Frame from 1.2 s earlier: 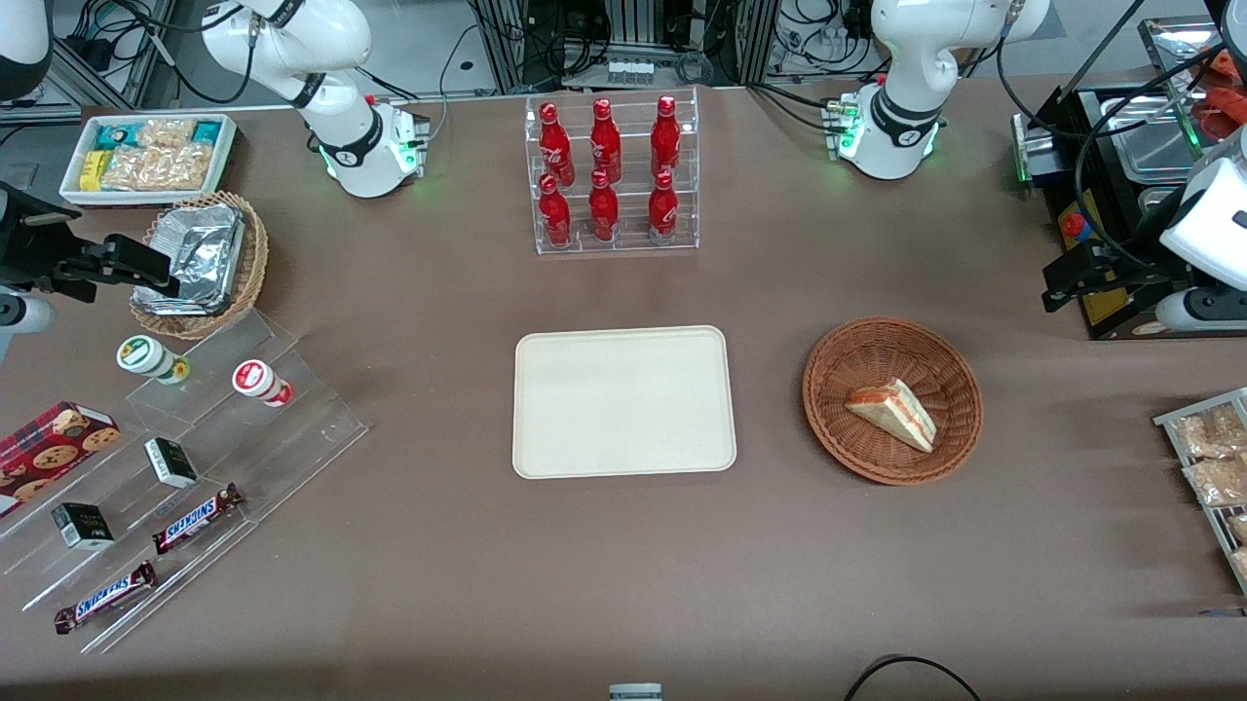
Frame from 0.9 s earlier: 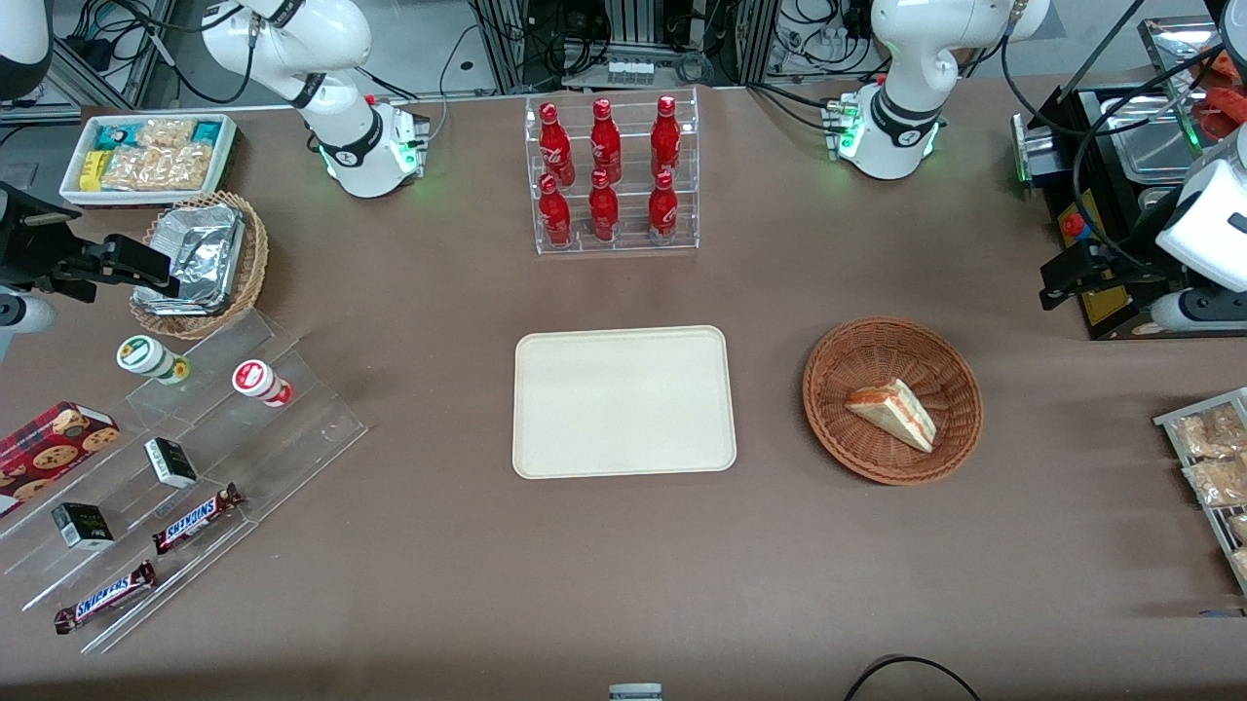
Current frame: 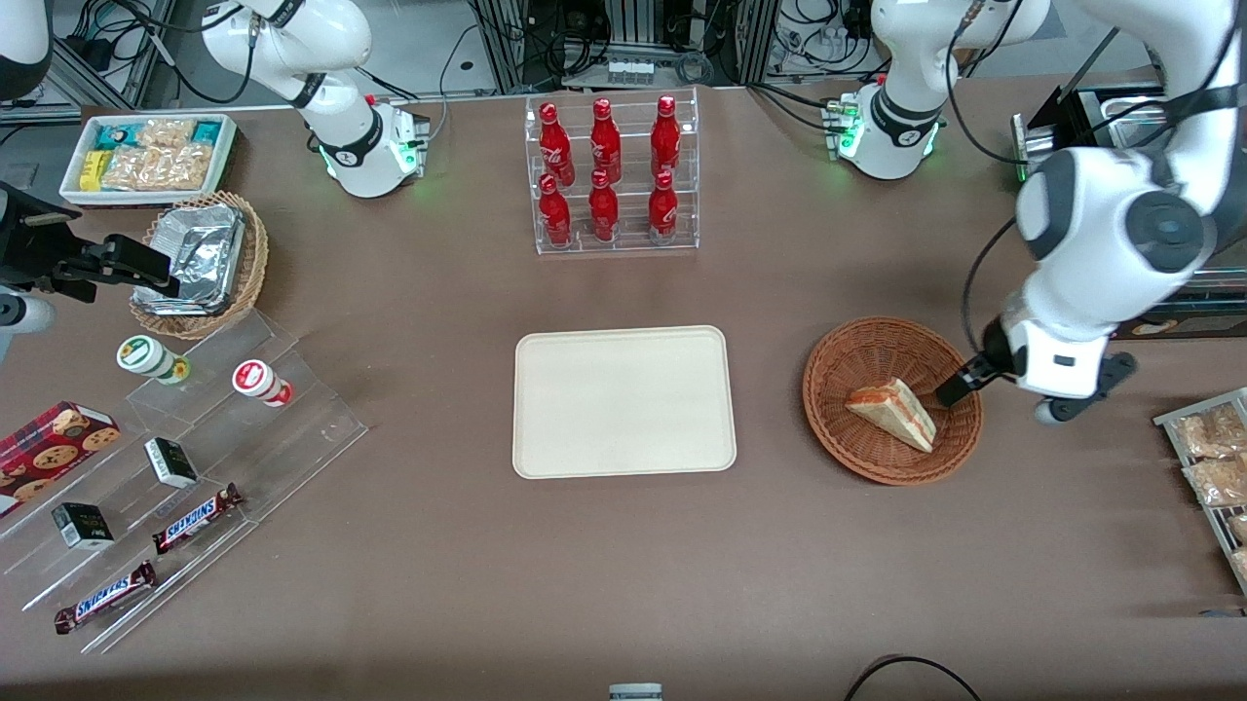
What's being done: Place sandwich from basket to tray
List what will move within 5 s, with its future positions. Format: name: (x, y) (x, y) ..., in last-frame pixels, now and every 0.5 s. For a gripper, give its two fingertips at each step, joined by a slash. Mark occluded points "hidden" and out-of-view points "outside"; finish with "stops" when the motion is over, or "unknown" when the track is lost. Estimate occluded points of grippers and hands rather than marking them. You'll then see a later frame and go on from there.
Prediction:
triangular sandwich: (894, 413) (894, 413) (894, 413) (894, 414) (891, 403) (824, 390) (695, 387) (627, 389) (617, 388) stops
gripper: (944, 399)/(991, 367) (893, 410)/(923, 371) (884, 416)/(911, 376) (883, 417)/(900, 392) (904, 403)/(912, 392) (814, 362)/(824, 358) (669, 360)/(679, 358) (620, 367)/(629, 367) (613, 370)/(621, 371) (590, 377)/(632, 379) (652, 383)/(716, 375)

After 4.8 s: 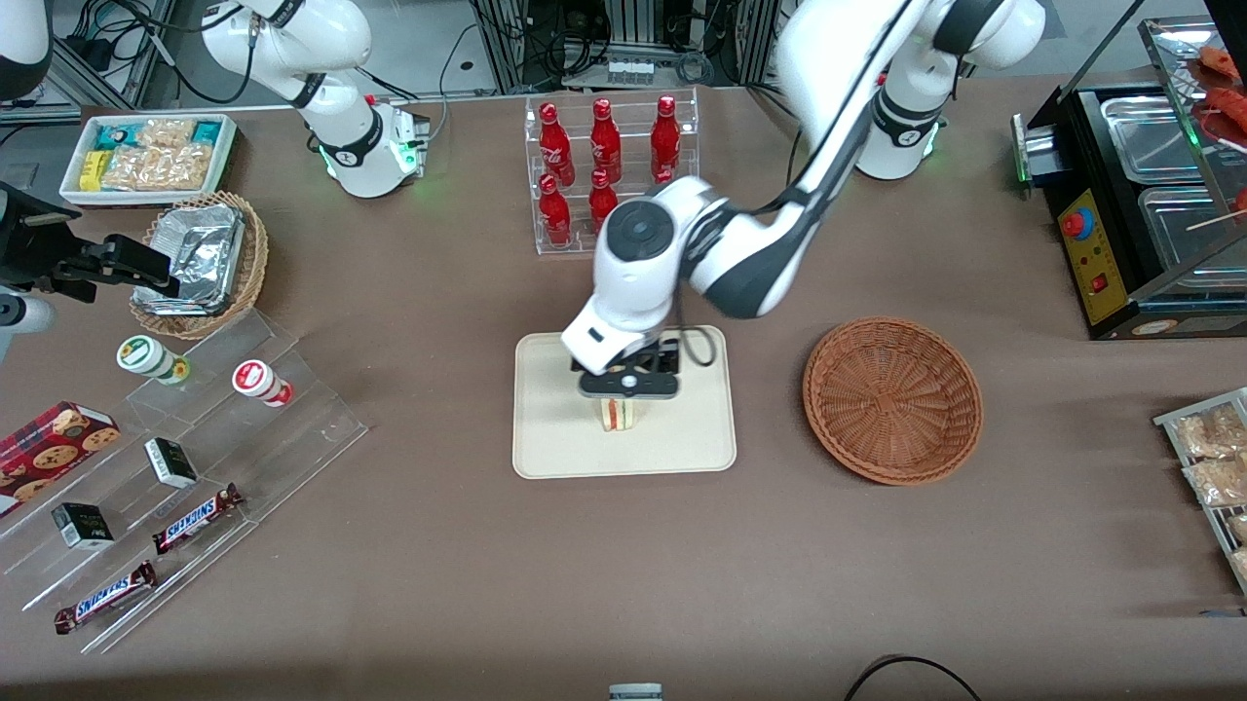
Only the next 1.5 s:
gripper: (597, 379)/(656, 379) (788, 385)/(856, 367) (979, 309)/(1057, 302) (1036, 295)/(1118, 295)

